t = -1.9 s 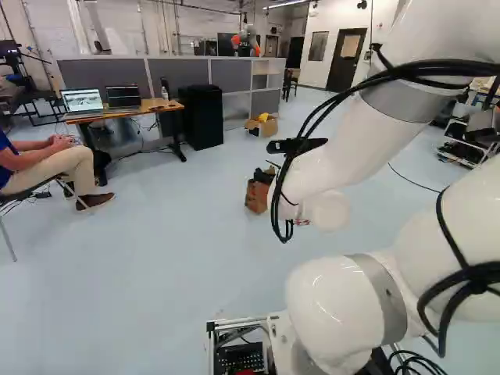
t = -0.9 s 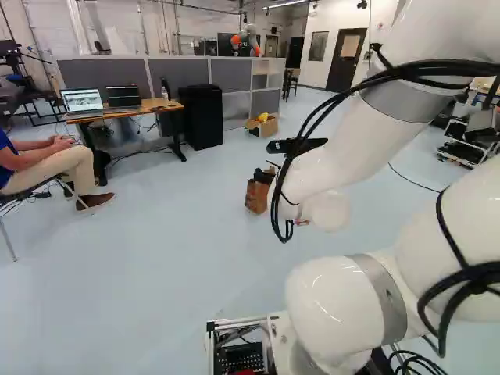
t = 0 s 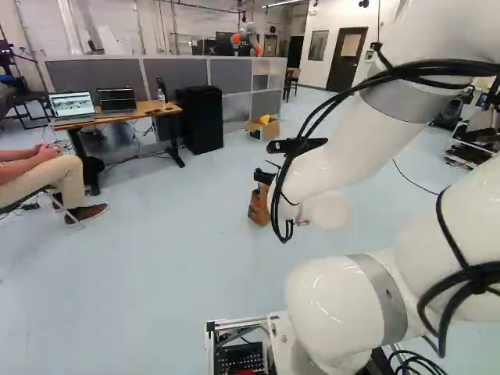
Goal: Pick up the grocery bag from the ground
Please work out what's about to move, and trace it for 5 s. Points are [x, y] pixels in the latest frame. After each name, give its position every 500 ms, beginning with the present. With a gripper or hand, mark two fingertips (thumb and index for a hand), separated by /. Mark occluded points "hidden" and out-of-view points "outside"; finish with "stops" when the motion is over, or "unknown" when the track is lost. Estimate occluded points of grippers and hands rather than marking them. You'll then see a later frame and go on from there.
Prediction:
brown paper grocery bag: [262, 204] [266, 220] [256, 233] [259, 254] [262, 275] stops
black two-finger gripper: [257, 172]/[304, 170] [257, 172]/[304, 170] [257, 172]/[304, 170] [257, 172]/[304, 170] [257, 172]/[304, 170] [254, 174]/[298, 173] [251, 177]/[291, 175] [254, 192]/[290, 190] [258, 200]/[292, 199] [260, 205]/[292, 204] [259, 213]/[290, 213]
human hand on the left: [48, 145]/[54, 148] [30, 155]/[37, 158] outside outside outside outside outside outside outside outside outside
human hand on the right: [52, 148]/[60, 151] [35, 158]/[45, 161] outside outside outside outside outside outside outside outside outside

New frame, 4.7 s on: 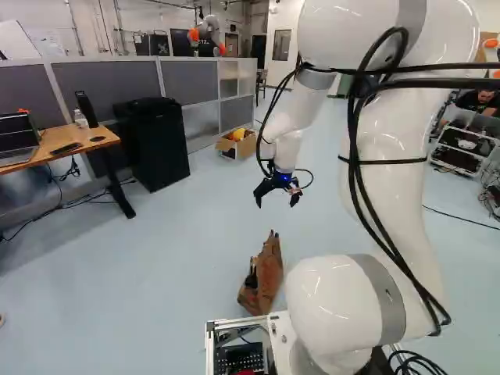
brown paper grocery bag: [262, 277] [262, 277] [262, 277] [262, 277] [262, 277] [262, 277] [262, 277] [262, 278] [261, 278] [261, 274] [262, 265]
black two-finger gripper: [260, 208]/[291, 207] [259, 216]/[289, 218] [257, 225]/[287, 228] [257, 233]/[285, 239] [256, 242]/[282, 249] [255, 251]/[281, 258] [255, 254]/[280, 261] [262, 257]/[271, 262] [265, 255]/[269, 259] [267, 250]/[270, 253] [268, 241]/[271, 244]

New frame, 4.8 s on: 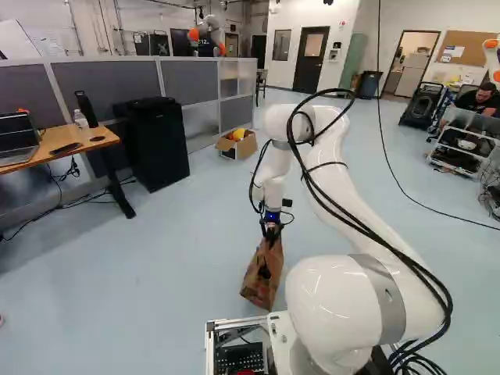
brown paper grocery bag: [262, 270] [262, 257] [266, 251] [270, 245] [272, 236] [273, 230] [273, 228] [271, 222] [268, 213] [266, 203] [263, 192]
black two-finger gripper: [268, 246]/[271, 249] [269, 234]/[272, 237] [272, 228]/[275, 230] [275, 221]/[278, 223] [278, 214]/[281, 215] [281, 208]/[284, 209] [281, 206]/[285, 207] [279, 204]/[283, 205] [277, 198]/[281, 199] [277, 189]/[280, 190] [277, 179]/[281, 180]

